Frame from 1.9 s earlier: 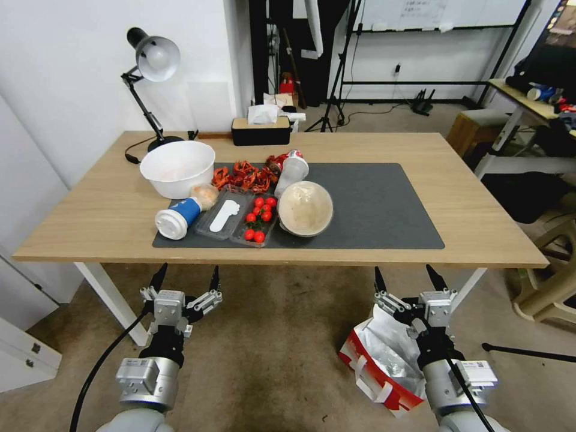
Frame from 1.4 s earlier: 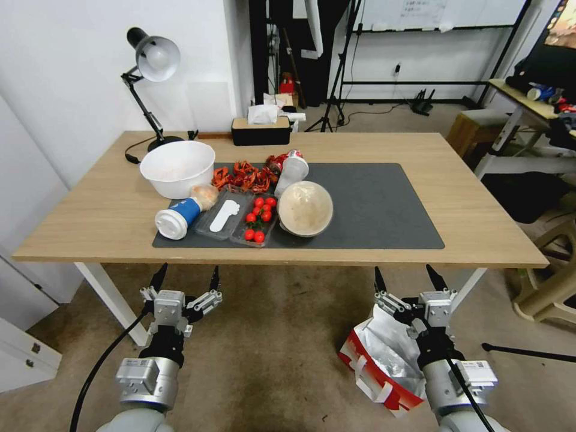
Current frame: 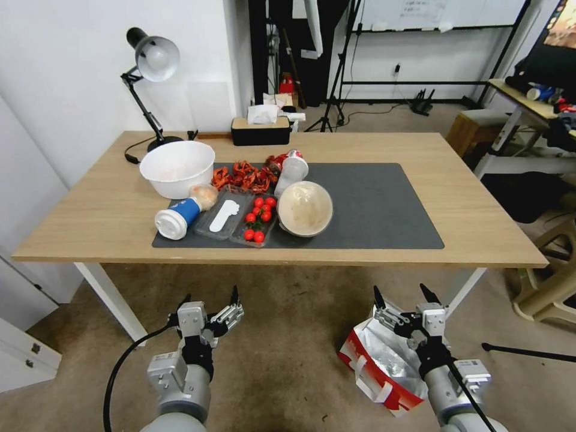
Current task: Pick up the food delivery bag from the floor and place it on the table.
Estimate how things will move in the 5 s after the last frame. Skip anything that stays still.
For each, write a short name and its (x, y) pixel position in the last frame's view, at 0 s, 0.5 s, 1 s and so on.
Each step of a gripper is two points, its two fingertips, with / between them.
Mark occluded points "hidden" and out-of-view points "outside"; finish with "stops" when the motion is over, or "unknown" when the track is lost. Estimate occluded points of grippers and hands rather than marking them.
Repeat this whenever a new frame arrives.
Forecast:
red and white delivery bag: (389, 359) (392, 356) (394, 354) (397, 351) (399, 350) (401, 348) (403, 346) (406, 344) (408, 342) (410, 339) (412, 337)

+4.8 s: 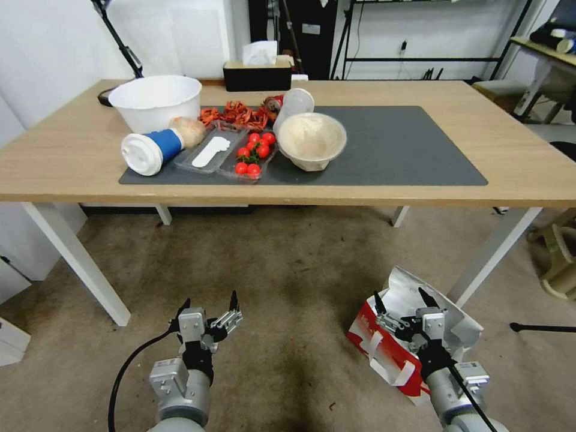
red and white delivery bag: (411, 338) (414, 336) (416, 334) (419, 331) (422, 328) (424, 325) (427, 322) (430, 319) stops

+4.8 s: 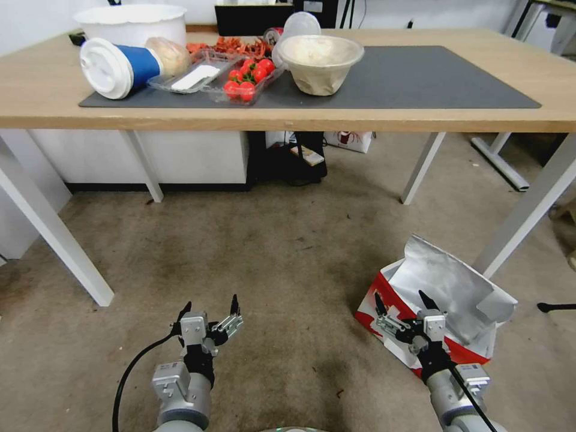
red and white delivery bag: (432, 317) (432, 317) (432, 317) (432, 317) (432, 317) (432, 317) (431, 318) (431, 319) (428, 316) (416, 308) (409, 314)
robot's right gripper: (419, 292)/(377, 294) (420, 288)/(378, 292) (467, 247)/(424, 258) (475, 262)/(449, 283) (463, 261)/(441, 283) (468, 273)/(447, 294) (469, 279)/(450, 298) (464, 284)/(454, 293) (458, 285)/(458, 285) (442, 267)/(442, 267) (421, 266)/(421, 266)

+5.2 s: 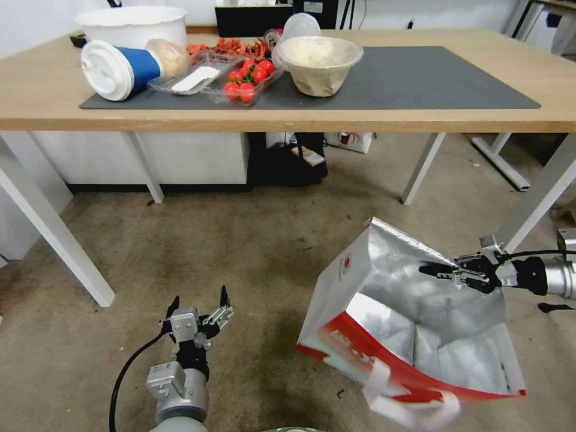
red and white delivery bag: (409, 321) (407, 333) (404, 345) (402, 355) (401, 356) stops
robot's right gripper: (421, 270)/(421, 270) (410, 279)/(410, 280) (407, 286)/(407, 286) (403, 291)/(403, 291) stops

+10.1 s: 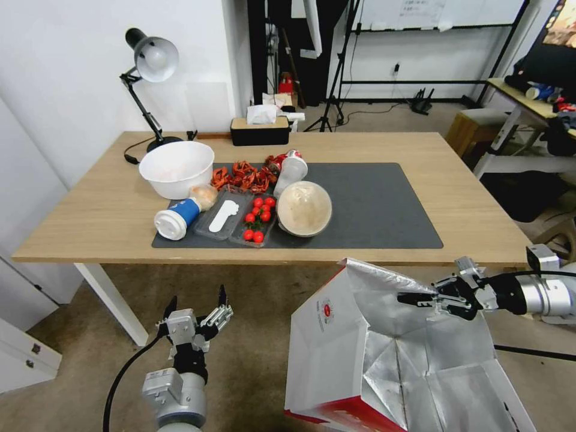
red and white delivery bag: (400, 365) (407, 330) (414, 295) (413, 243) (391, 141) (410, 119) (418, 150) (420, 162) (418, 163) (415, 164) (413, 166)
robot's right gripper: (400, 299)/(401, 300) (402, 297)/(402, 297) (418, 273)/(419, 273) (446, 195)/(447, 195) (440, 109)/(440, 109) (467, 108)/(467, 108) (472, 149)/(472, 149) (472, 155)/(472, 155) (477, 151)/(464, 142) (503, 134)/(468, 120) (511, 121)/(472, 110)

